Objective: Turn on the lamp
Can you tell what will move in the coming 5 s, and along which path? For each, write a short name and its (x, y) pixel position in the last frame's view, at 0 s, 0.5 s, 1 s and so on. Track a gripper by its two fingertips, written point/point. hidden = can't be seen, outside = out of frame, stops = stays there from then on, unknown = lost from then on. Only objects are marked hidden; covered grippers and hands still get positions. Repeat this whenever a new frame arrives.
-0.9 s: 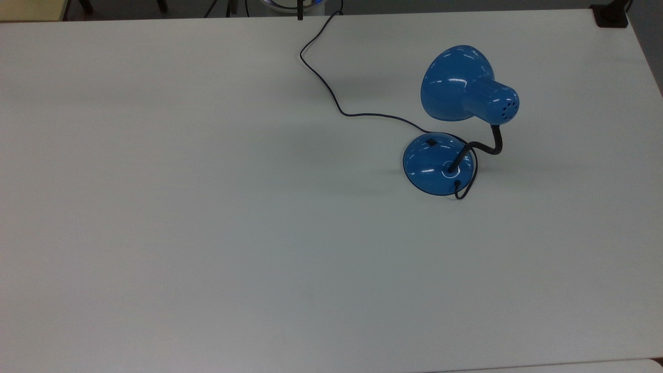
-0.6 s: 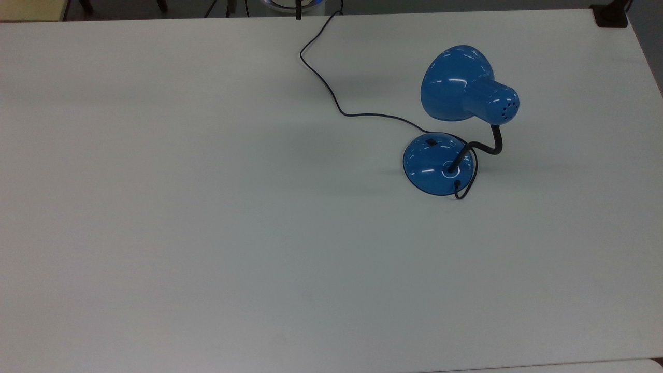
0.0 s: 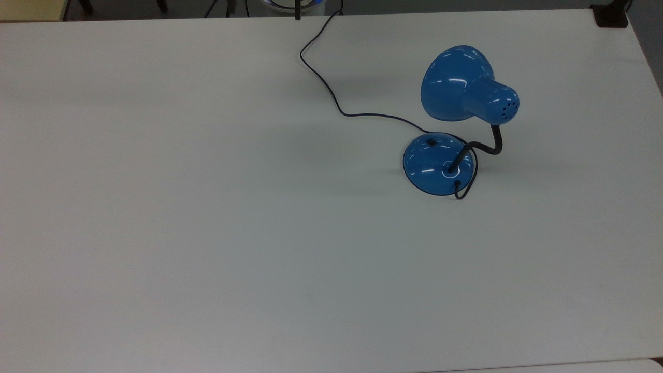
gripper: (236, 7)/(294, 14) (257, 19)/(277, 21) (294, 40)/(295, 40) (358, 78)/(358, 77) (400, 102)/(400, 102) (426, 131)/(426, 131) (436, 145)/(436, 145) (439, 146)/(440, 146) (439, 150)/(439, 149) (396, 114)/(396, 114) (320, 75)/(322, 74)

